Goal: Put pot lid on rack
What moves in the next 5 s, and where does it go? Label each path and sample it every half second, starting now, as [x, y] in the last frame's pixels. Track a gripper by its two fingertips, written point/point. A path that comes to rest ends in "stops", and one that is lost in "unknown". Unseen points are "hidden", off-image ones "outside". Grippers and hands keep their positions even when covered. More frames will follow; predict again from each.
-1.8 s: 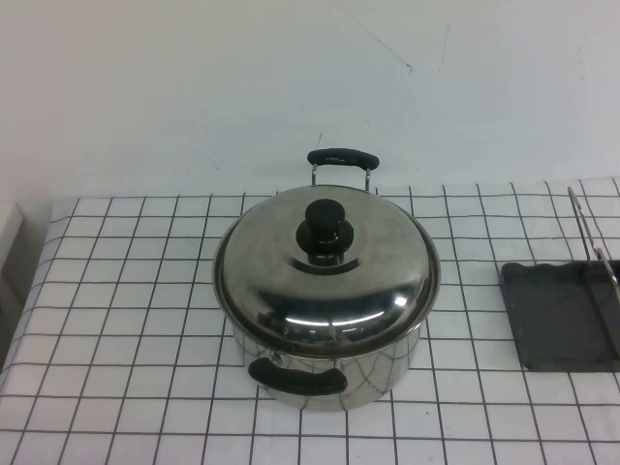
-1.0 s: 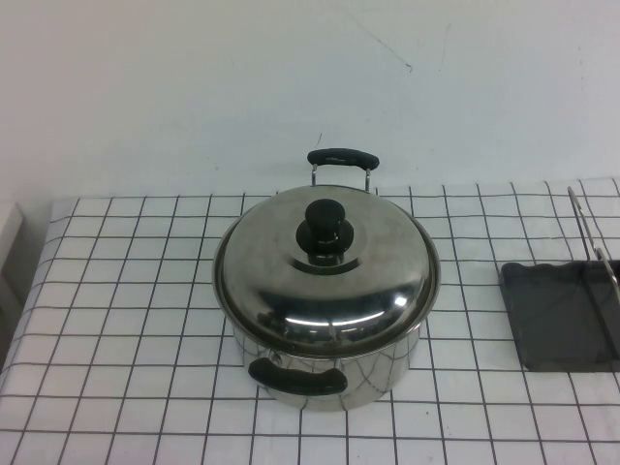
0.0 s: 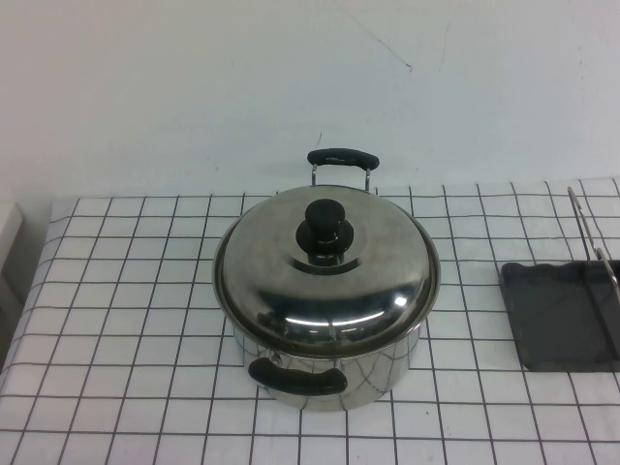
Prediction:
steel pot lid with black knob: [326, 266] [326, 266] [326, 266] [326, 266] [326, 266] [326, 266] [326, 266] [326, 266] [327, 267] [337, 259] [356, 226]
steel pot with black handles: [326, 291] [326, 291] [326, 291] [326, 291] [326, 291] [326, 291] [326, 291] [326, 291] [327, 291] [334, 295] [344, 299]
robot's left gripper: outside outside outside [12, 448]/[12, 448] [41, 297]/[41, 297] [168, 205]/[169, 205] [270, 176]/[330, 221] [287, 202]/[348, 234] [311, 212]/[369, 243] [335, 218]/[369, 233] [364, 151]/[394, 168]

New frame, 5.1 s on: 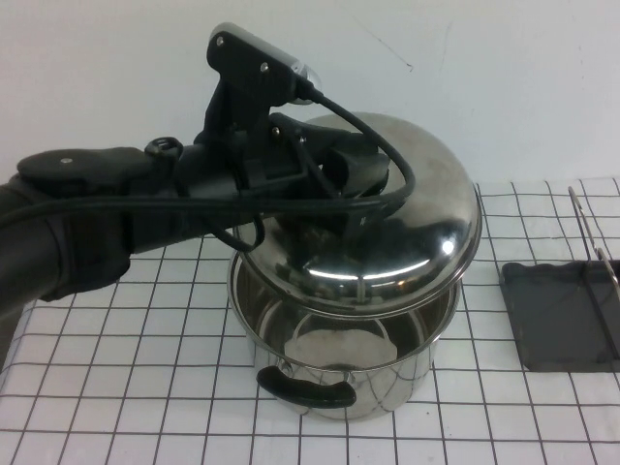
steel pot lid with black knob: [358, 215] [374, 208] [395, 222] [395, 222] [395, 222] [395, 222] [356, 200] [340, 189] [341, 185] [346, 176] [350, 166]
robot's left gripper: [364, 143]/[394, 161] [376, 130]/[407, 151] [398, 141]/[427, 165] [399, 142]/[428, 166] [400, 142]/[429, 167] [400, 142]/[429, 167] [355, 129]/[385, 139] [307, 120]/[332, 108] [299, 118]/[324, 104] stops
robot's right gripper: outside outside outside outside outside outside [551, 230]/[570, 243] [556, 183]/[571, 197] [497, 152]/[506, 182] [451, 122]/[461, 158] [393, 109]/[406, 144]

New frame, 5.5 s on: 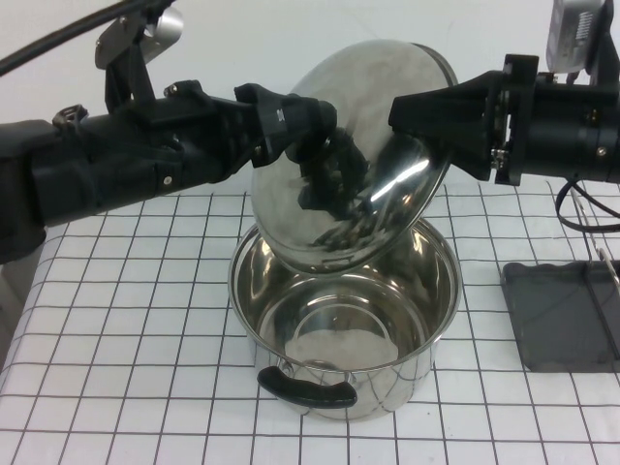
steel pot lid with black knob: [355, 157] [359, 157] [363, 158] [397, 173] [451, 119] [582, 145] [612, 190] [609, 204] [604, 212] [605, 216] [604, 225]
robot's left gripper: [297, 118]/[323, 106] [298, 117]/[323, 106] [300, 117]/[327, 107] [297, 113]/[340, 99] [305, 108]/[320, 109] [210, 157]/[210, 157] [159, 248]/[159, 248] [149, 236]/[149, 236] [142, 228]/[142, 228] stops
robot's right gripper: [385, 116]/[389, 128] [384, 115]/[389, 127] [384, 115]/[388, 126] [388, 130]/[388, 131] [422, 36]/[423, 37] [603, 107]/[604, 106] [591, 161]/[593, 161] [570, 169]/[571, 169] [565, 168]/[566, 168] [565, 165]/[570, 166] [562, 163]/[576, 164]

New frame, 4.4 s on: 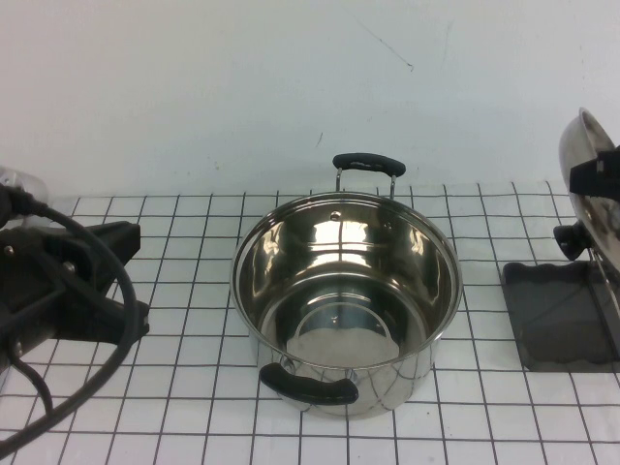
steel pot lid with black knob: [605, 214] [604, 225] [608, 227] [614, 230] [616, 231] [617, 234] [618, 238] [618, 241] [617, 245] stops
robot's left gripper: [141, 227]/[142, 227] [142, 227]/[142, 227] [142, 227]/[142, 227] [141, 226]/[141, 226] [140, 226]/[141, 226] [141, 225]/[141, 225] [141, 225]/[141, 225] [141, 225]/[141, 225] [141, 226]/[141, 226] [146, 231]/[146, 231] [83, 179]/[83, 179]
robot's right gripper: [566, 166]/[569, 166] [563, 163]/[575, 164] [570, 160]/[584, 162] [612, 159]/outside [616, 163]/outside outside [605, 177]/outside [611, 182]/outside outside outside outside

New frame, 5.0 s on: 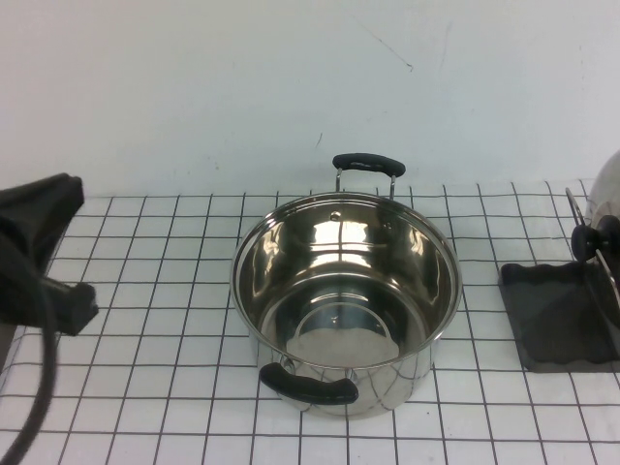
robot's left gripper: [83, 179]/[83, 179] [63, 346]/[64, 346] outside outside outside outside outside outside outside outside outside

